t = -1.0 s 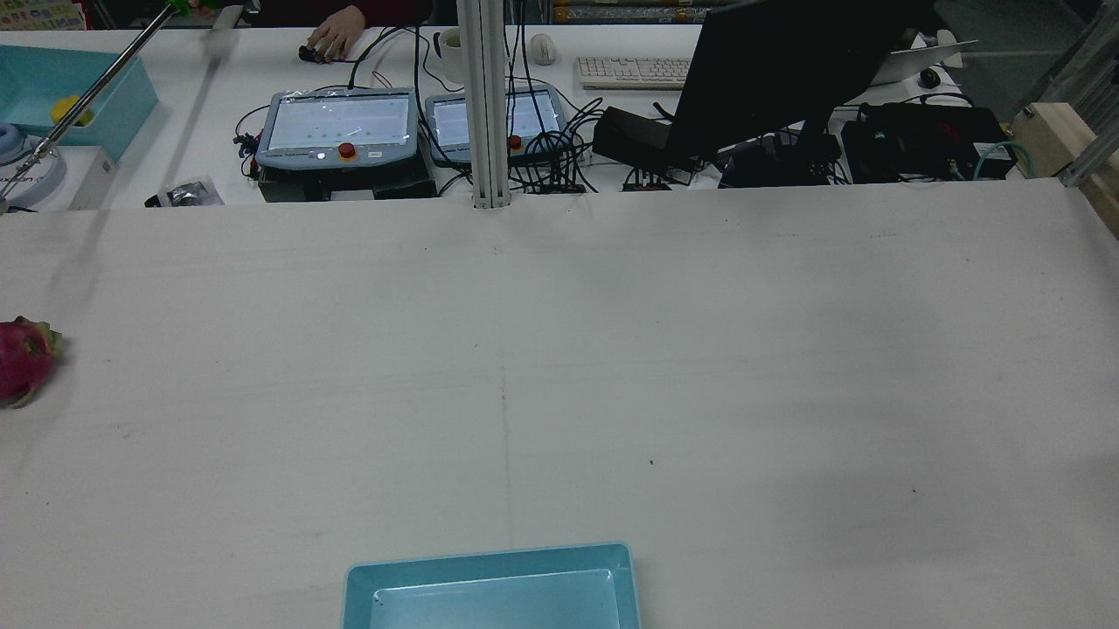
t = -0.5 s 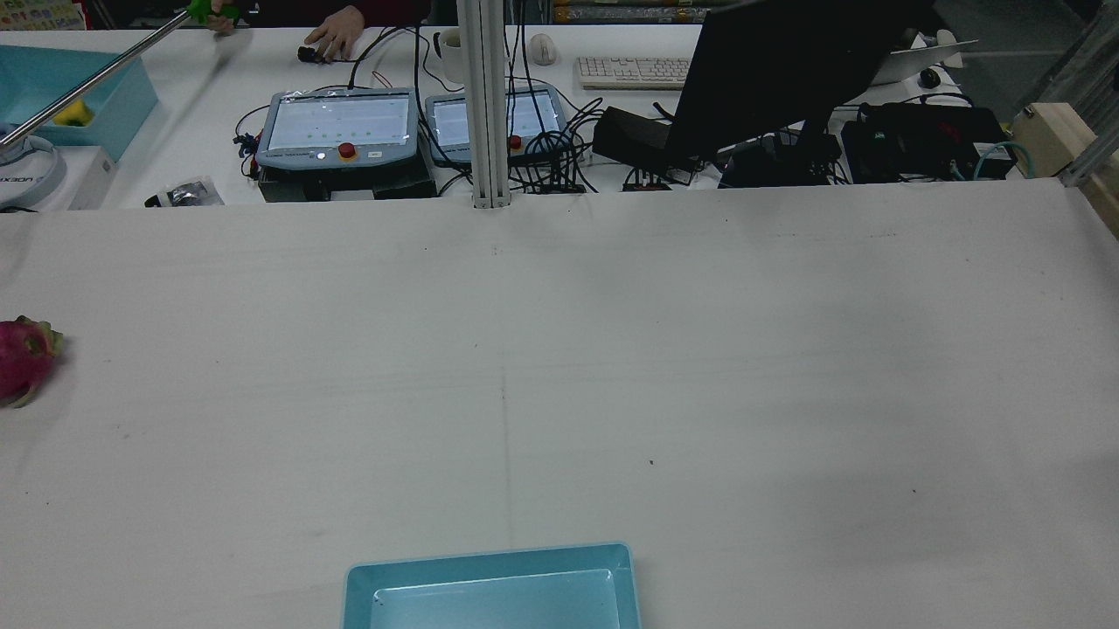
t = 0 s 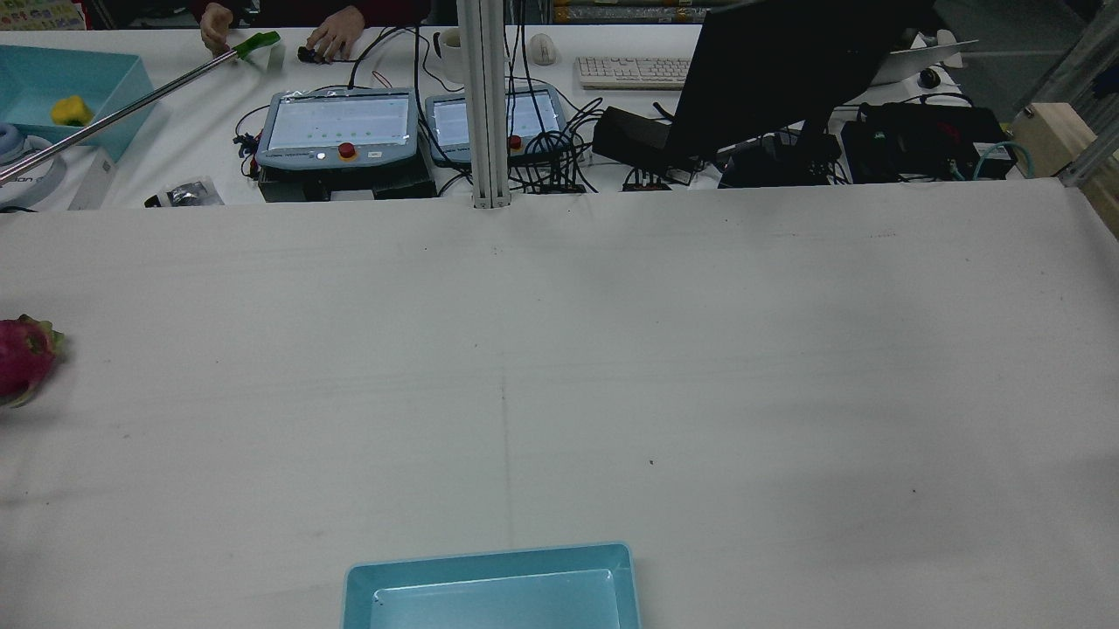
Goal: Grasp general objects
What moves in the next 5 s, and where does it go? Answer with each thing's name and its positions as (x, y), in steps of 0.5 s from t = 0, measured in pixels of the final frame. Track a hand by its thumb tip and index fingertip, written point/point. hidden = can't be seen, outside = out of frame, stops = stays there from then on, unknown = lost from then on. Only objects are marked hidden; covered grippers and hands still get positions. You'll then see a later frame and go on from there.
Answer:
pink dragon fruit: (17, 360) (17, 360) (17, 360) (17, 360) (17, 360) (17, 360) (17, 360) (14, 361) (11, 362) (11, 363) (42, 292)
white five-fingered robot hand: outside (58, 400)/(54, 257) (64, 400)/(48, 272) (44, 390)/(14, 275) (39, 396)/(8, 284) (49, 391)/(21, 284) (52, 391)/(28, 288) (51, 381)/(16, 305) (49, 371)/(4, 322) (45, 365)/(2, 327) (75, 274)/(37, 246)

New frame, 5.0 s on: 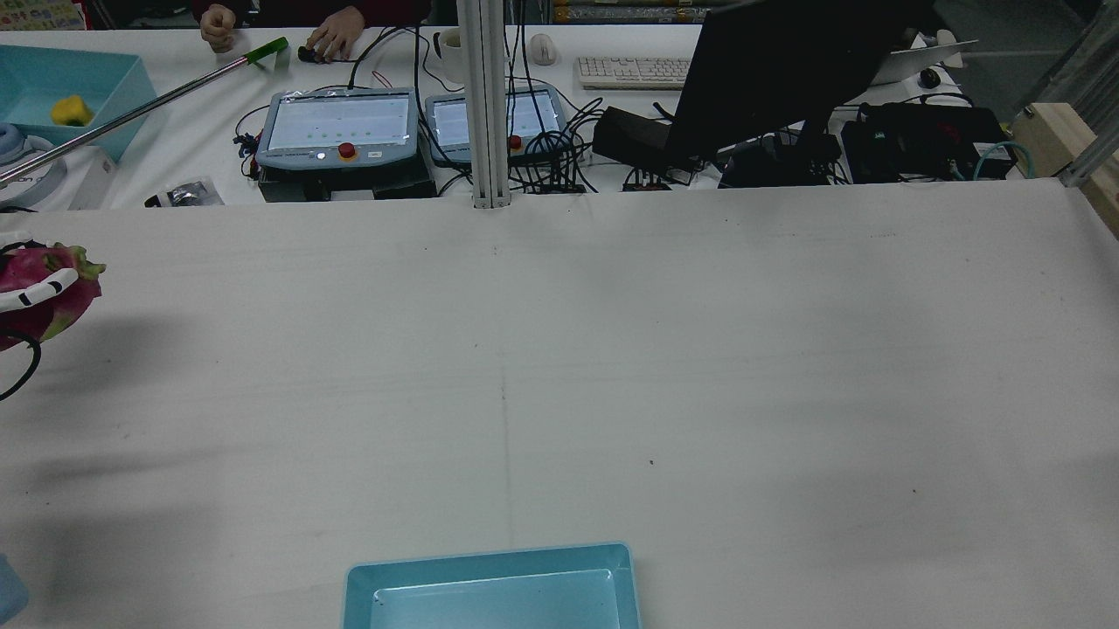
pink dragon fruit: (42, 292) (110, 287) (109, 329) (140, 390) (208, 449) (287, 499) (365, 549) (435, 573) (485, 589) (506, 602) (515, 611)
white five-fingered robot hand: (75, 274)/(37, 246) (131, 266)/(128, 238) (84, 303)/(158, 290) (95, 365)/(208, 355) (166, 428)/(282, 414) (251, 480)/(362, 462) (336, 533)/(442, 511) (410, 562)/(508, 537) (462, 584)/(555, 556) (482, 603)/(577, 573) (489, 622)/(590, 591)

